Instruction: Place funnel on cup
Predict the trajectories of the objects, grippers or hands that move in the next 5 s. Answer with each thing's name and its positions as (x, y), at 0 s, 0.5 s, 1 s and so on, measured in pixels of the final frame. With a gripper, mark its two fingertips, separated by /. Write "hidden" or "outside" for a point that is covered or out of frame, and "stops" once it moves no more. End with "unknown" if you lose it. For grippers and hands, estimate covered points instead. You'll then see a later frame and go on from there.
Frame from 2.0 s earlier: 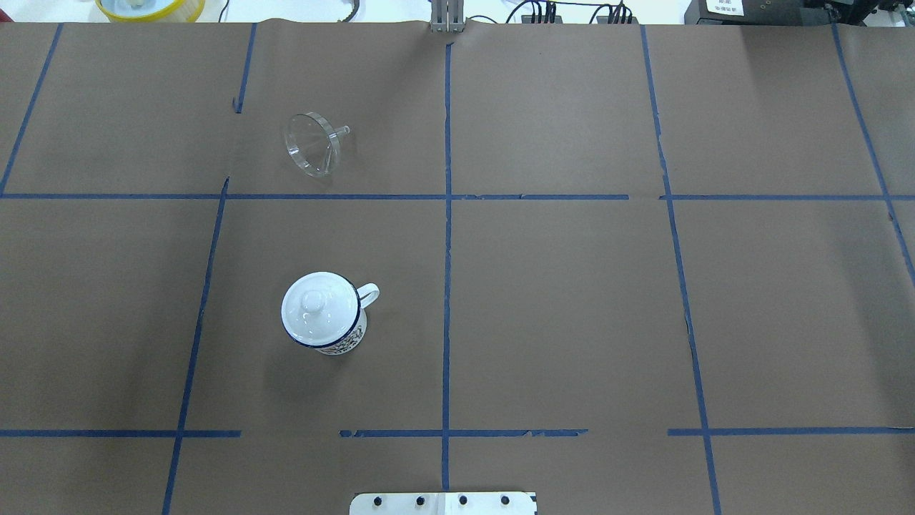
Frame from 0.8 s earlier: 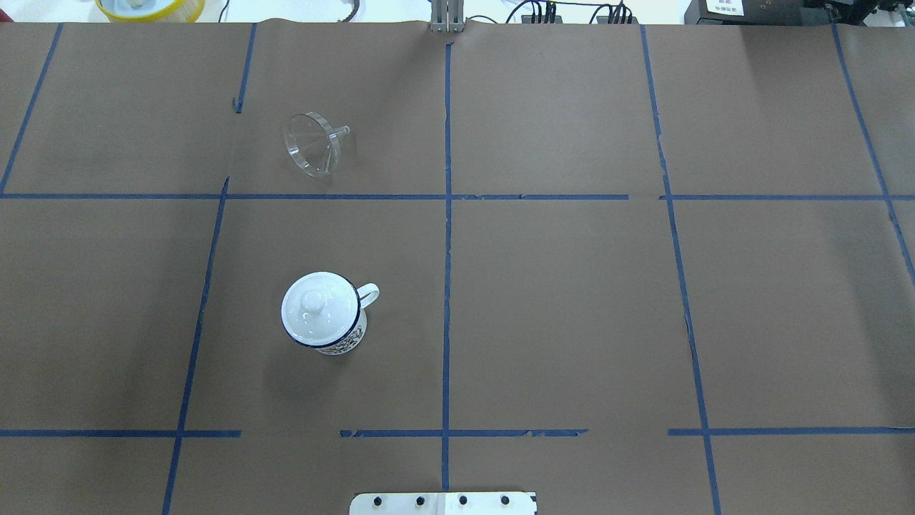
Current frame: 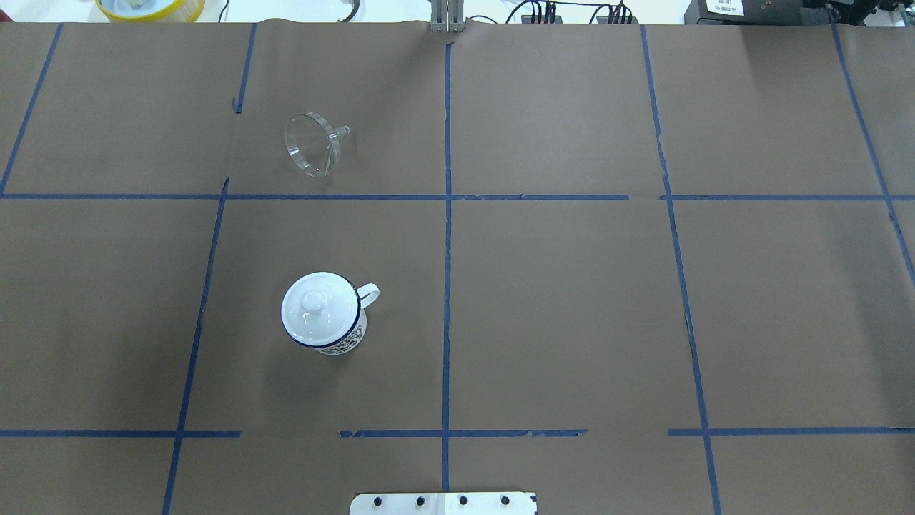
white round lid with knob: (319, 308) (319, 308) (319, 308) (319, 308) (319, 308) (319, 308) (319, 308) (315, 298) (290, 272) (206, 293) (225, 353)
robot's left gripper: outside outside/(2, 152) (81, 179)/(143, 156) (229, 243)/(288, 215) (278, 305)/(336, 276) (284, 312)/(338, 285) (289, 311)/(334, 288) (304, 305)/(325, 294) (270, 258)/(294, 244) (185, 292)/(209, 281) (206, 356)/(227, 344)

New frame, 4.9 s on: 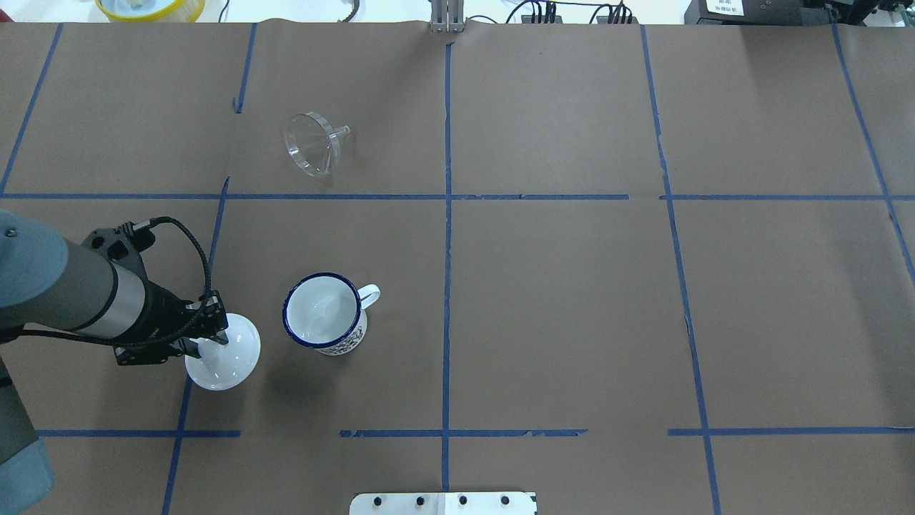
white round lid with knob: (222, 352) (237, 358) stops
robot's left gripper: (201, 348)/(223, 336) (221, 359)/(241, 348) (220, 356)/(241, 345) (186, 329)/(240, 299) (227, 226)/(261, 180) (262, 168)/(273, 114) (282, 135)/(286, 84) (300, 131)/(303, 85) (309, 130)/(311, 91) (310, 127)/(311, 96) (310, 126)/(311, 100)

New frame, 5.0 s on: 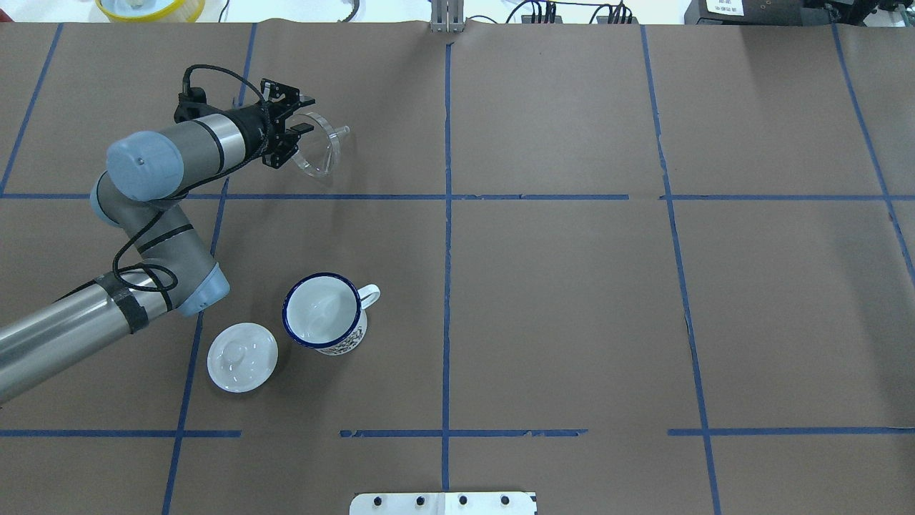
clear funnel: (315, 145) (318, 138) (330, 106) (332, 123) (299, 208) (296, 269) (314, 300) (317, 306) stops
robot's left gripper: (310, 125)/(312, 100) (316, 108)/(316, 106) (328, 68)/(328, 66) (341, 84)/(342, 82) (318, 170)/(319, 168) (319, 239)/(320, 237) (334, 273)/(335, 271) (339, 274)/(341, 272) (342, 282)/(343, 281) stops

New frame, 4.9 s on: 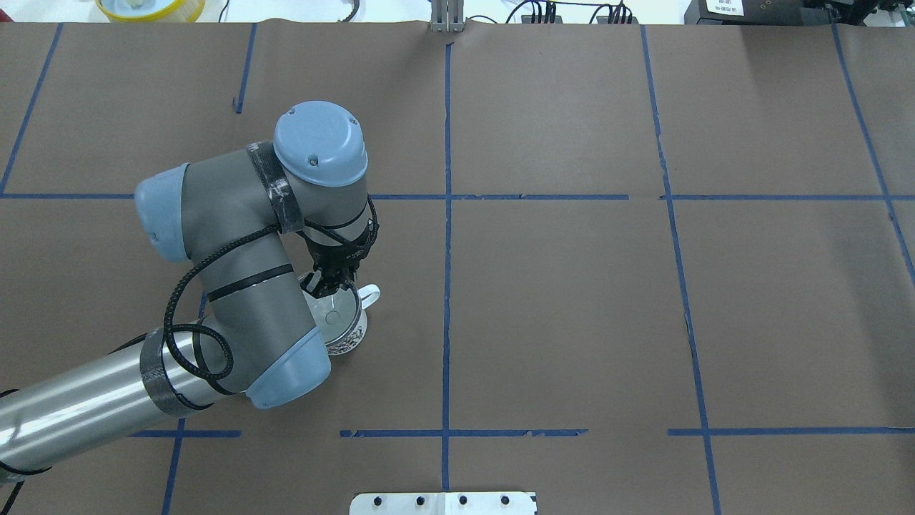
robot's left gripper: (345, 284)/(347, 281) (324, 295)/(358, 262) (256, 237)/(314, 206) (112, 158)/(178, 146) outside outside outside outside outside outside outside

